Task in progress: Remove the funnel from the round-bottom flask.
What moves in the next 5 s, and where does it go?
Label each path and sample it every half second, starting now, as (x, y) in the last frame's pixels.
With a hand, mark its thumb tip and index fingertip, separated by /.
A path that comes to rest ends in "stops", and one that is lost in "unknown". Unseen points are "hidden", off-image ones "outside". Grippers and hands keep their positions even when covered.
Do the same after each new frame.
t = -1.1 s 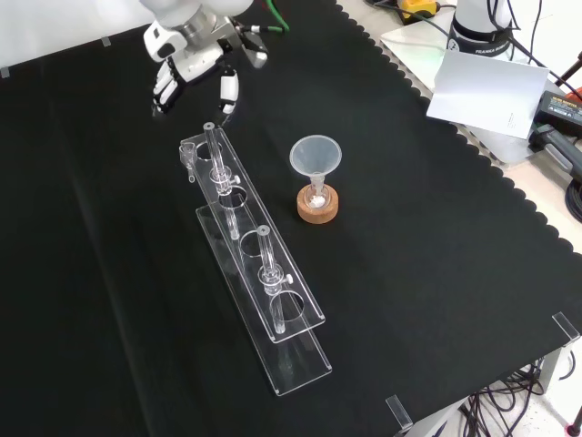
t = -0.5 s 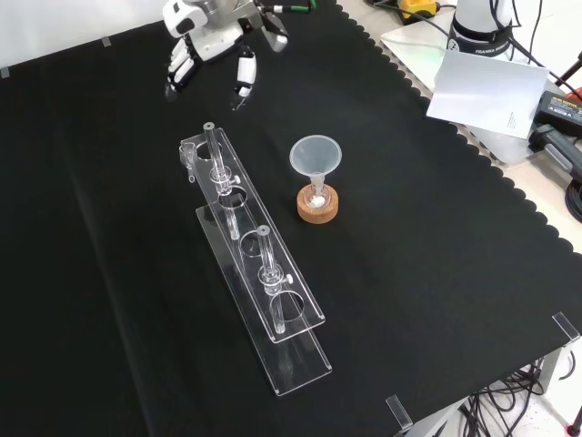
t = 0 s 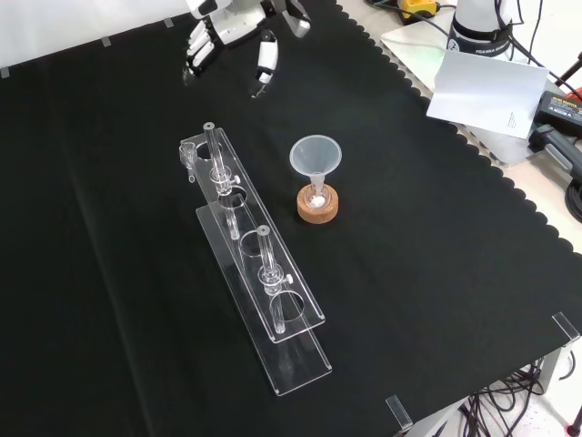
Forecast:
white five-fingered robot hand: (254, 96)/(187, 84) (288, 98)/(219, 86) (340, 105)/(265, 99) (361, 118)/(274, 116) (366, 136)/(272, 140) (366, 147)/(273, 154) (363, 152)/(274, 163) (361, 158)/(275, 171) (358, 162)/(276, 176) (355, 164)/(278, 179) (352, 162)/(284, 174)

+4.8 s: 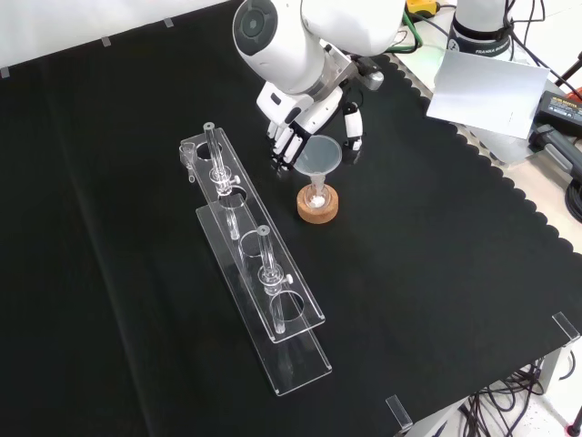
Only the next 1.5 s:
translucent plastic funnel: (316, 159) (321, 156) (322, 145) (326, 130)
white five-fingered robot hand: (351, 163)/(281, 177) (353, 161)/(288, 170) (356, 153)/(287, 157) (359, 139)/(291, 142)

